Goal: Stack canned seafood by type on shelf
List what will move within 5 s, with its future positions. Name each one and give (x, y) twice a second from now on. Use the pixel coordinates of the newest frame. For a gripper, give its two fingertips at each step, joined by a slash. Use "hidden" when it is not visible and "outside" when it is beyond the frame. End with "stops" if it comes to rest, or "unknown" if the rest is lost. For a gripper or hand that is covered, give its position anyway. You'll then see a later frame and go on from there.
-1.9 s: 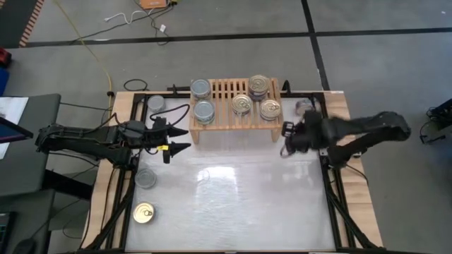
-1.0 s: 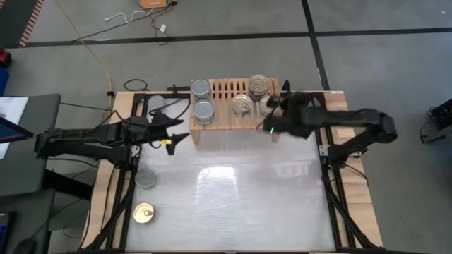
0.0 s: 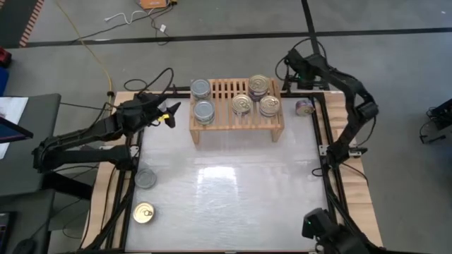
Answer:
gold-lidded can with purple label: (304, 107) (304, 107) (304, 108) (305, 111) (305, 120) (303, 120) (305, 119) (307, 119) (307, 119) hidden hidden
left gripper: (169, 95)/(181, 102) (169, 95)/(181, 102) (170, 95)/(182, 102) (171, 96)/(182, 104) (174, 99)/(184, 107) (175, 102)/(185, 110) (178, 108)/(187, 116) (184, 116)/(191, 128) (179, 116)/(187, 128) (178, 115)/(185, 125) (176, 113)/(185, 124)
right gripper: (291, 88)/(309, 86) (295, 87)/(316, 88) (298, 90)/(319, 93) (296, 100)/(316, 107) (297, 101)/(315, 109) (296, 100)/(310, 103) (294, 139)/(304, 130) (296, 157)/(306, 148) (298, 140)/(309, 132) (298, 130)/(313, 122) (297, 125)/(314, 120)

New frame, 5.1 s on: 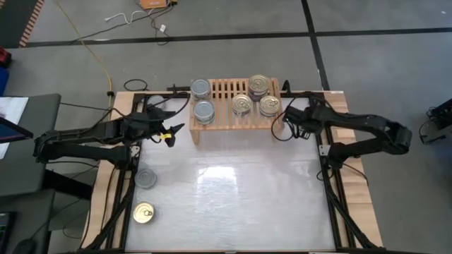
gold-lidded can with purple label: hidden hidden hidden hidden (309, 138) (311, 147) (313, 156) (313, 161) stops
right gripper: (297, 125)/(314, 120) (299, 129)/(315, 123) (301, 130)/(316, 125) (302, 131)/(317, 125) (303, 137)/(318, 131) (304, 146)/(319, 142) (302, 152)/(318, 147) (298, 154)/(314, 149) (297, 154)/(314, 149) (305, 166)/(318, 154) (308, 170)/(320, 155)

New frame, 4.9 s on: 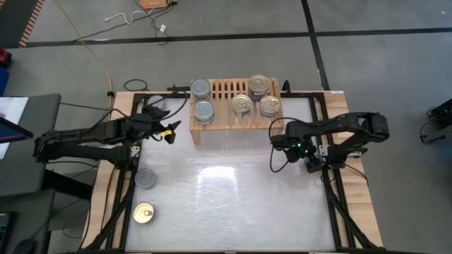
gold-lidded can with purple label: (314, 162) (313, 162) (311, 163) (267, 165) (237, 133) (260, 104) (269, 98) stops
right gripper: (308, 170)/(320, 155) (307, 171)/(319, 156) (305, 171)/(317, 156) (264, 171)/(275, 159) (239, 137)/(245, 127) (263, 107)/(269, 101) (272, 98)/(276, 95) (268, 99)/(273, 95) stops

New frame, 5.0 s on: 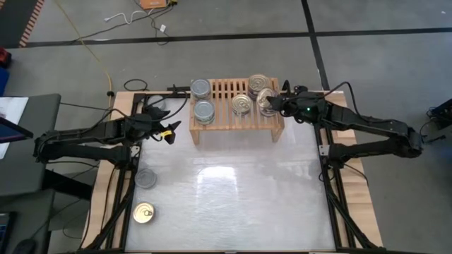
right gripper: (266, 98)/(273, 95) (264, 101)/(273, 95) (266, 108)/(276, 99) (266, 111)/(278, 102) (267, 118)/(282, 108) (264, 117)/(281, 107) (262, 117)/(281, 105) (260, 114)/(277, 107) (244, 102)/(255, 94) (239, 96)/(250, 85) (244, 96)/(263, 83)

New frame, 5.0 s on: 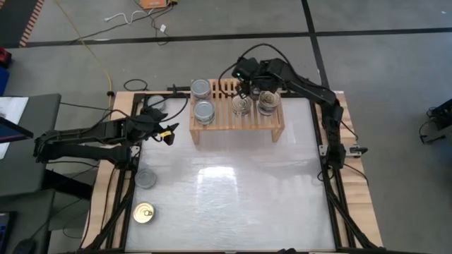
left gripper: (168, 114)/(179, 123) (168, 114)/(179, 123) (168, 114)/(179, 124) (168, 114)/(179, 124) (168, 114)/(179, 124) (168, 114)/(179, 124) (169, 118)/(179, 128) (172, 125)/(180, 135) (174, 133)/(183, 143) (180, 149)/(188, 159) (174, 178)/(177, 189)
right gripper: (244, 96)/(263, 83) (248, 95)/(266, 82) (251, 94)/(269, 81) (252, 93)/(271, 81) (254, 92)/(273, 80) (253, 93)/(273, 82) (250, 105)/(268, 94) (245, 134)/(257, 126) (255, 174)/(263, 162) (275, 191)/(283, 178) (279, 192)/(289, 179)

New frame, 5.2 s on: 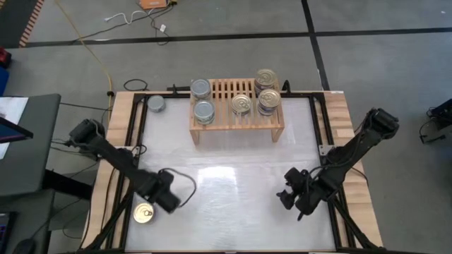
gold pull-tab can: (144, 212) hidden hidden hidden (208, 192) stops
left gripper: (166, 191)/(168, 203) (158, 201)/(153, 214) (163, 202)/(157, 217) (188, 191)/(190, 207) (204, 183)/(212, 199) (190, 185)/(195, 197) (189, 183)/(194, 195) (189, 180)/(195, 190) stops
right gripper: (276, 194)/(286, 183) (272, 194)/(282, 183) (270, 193)/(280, 183) (270, 193)/(280, 183) (267, 195)/(277, 185) (253, 201)/(260, 191) (227, 198)/(238, 189) (212, 201)/(221, 188) (211, 201)/(218, 187) stops

